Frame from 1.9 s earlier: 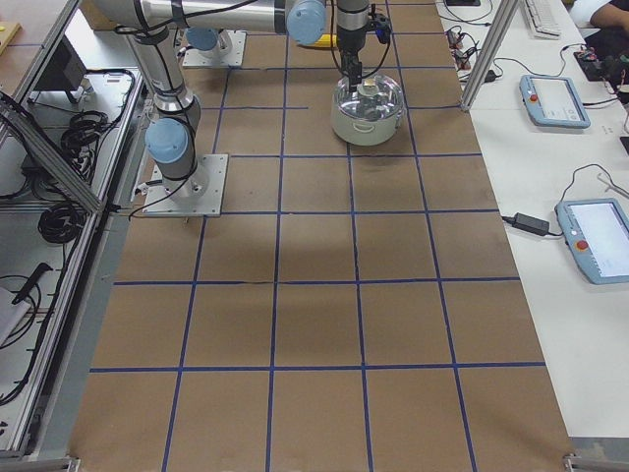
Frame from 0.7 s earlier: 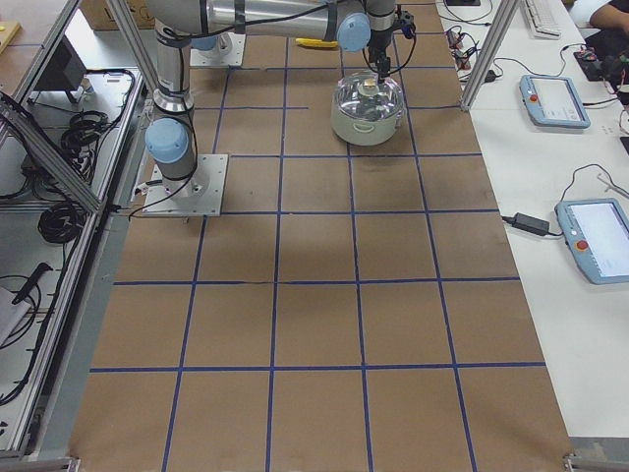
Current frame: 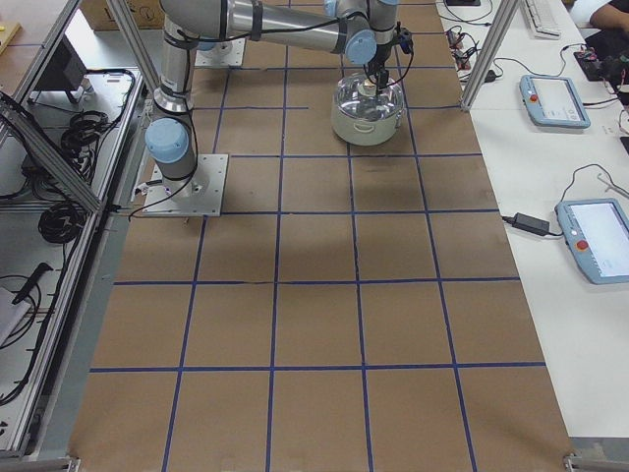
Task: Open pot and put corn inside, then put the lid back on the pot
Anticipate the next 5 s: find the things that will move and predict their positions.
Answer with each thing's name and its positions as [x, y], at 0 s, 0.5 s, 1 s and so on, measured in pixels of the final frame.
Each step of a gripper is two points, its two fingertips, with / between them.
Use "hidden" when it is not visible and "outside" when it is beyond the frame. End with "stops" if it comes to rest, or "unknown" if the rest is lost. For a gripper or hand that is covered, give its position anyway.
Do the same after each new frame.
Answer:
glass pot lid: [369, 95] [369, 95] [369, 95] [369, 94] [364, 88] [348, 86] [332, 96] [331, 98] [330, 100] stops
robot's left gripper: outside outside outside outside outside outside outside outside outside [329, 8]/[329, 19] [327, 31]/[326, 42]
robot's right gripper: [371, 75]/[379, 93] [369, 77]/[376, 94] [368, 78]/[375, 93] [368, 81]/[372, 92] [366, 72]/[370, 82] [349, 68]/[354, 78] [332, 81]/[335, 91] [333, 82]/[336, 93] [332, 82]/[335, 93] [330, 86]/[333, 96] [329, 87]/[332, 98]

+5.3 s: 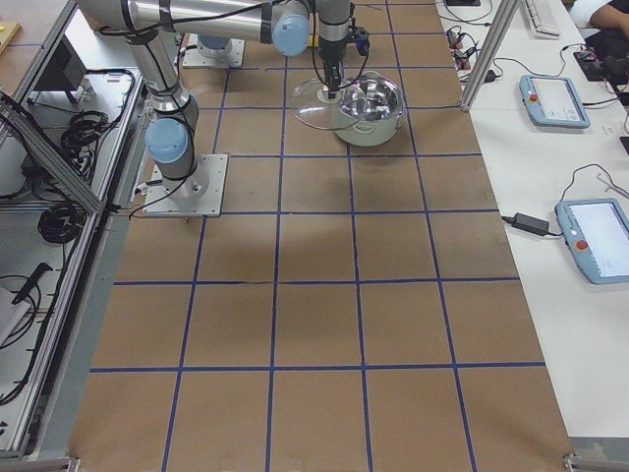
glass pot lid: [327, 103] [327, 103] [327, 103] [327, 103] [327, 103] [327, 103] [327, 103] [328, 102] [333, 99] [353, 93] [369, 90]
yellow corn cob: [317, 41] [317, 41] [339, 40] [362, 39] [371, 56] [377, 80] [373, 99] [369, 113] stops
robot's left gripper: [326, 35]/[325, 44] [329, 36]/[329, 42] [347, 31]/[348, 35] [369, 35]/[369, 39] [385, 62]/[386, 66] [385, 80]/[385, 85] [384, 80]/[384, 92] [388, 58]/[389, 72] [379, 16]/[381, 29] outside outside
robot's right gripper: [329, 87]/[332, 98] [329, 88]/[332, 98] [329, 88]/[332, 98] [329, 87]/[332, 98] [329, 87]/[332, 98] [329, 87]/[332, 98] [329, 88]/[332, 98] [329, 87]/[332, 98] [334, 83]/[337, 93] [353, 76]/[357, 86] [370, 75]/[375, 85]

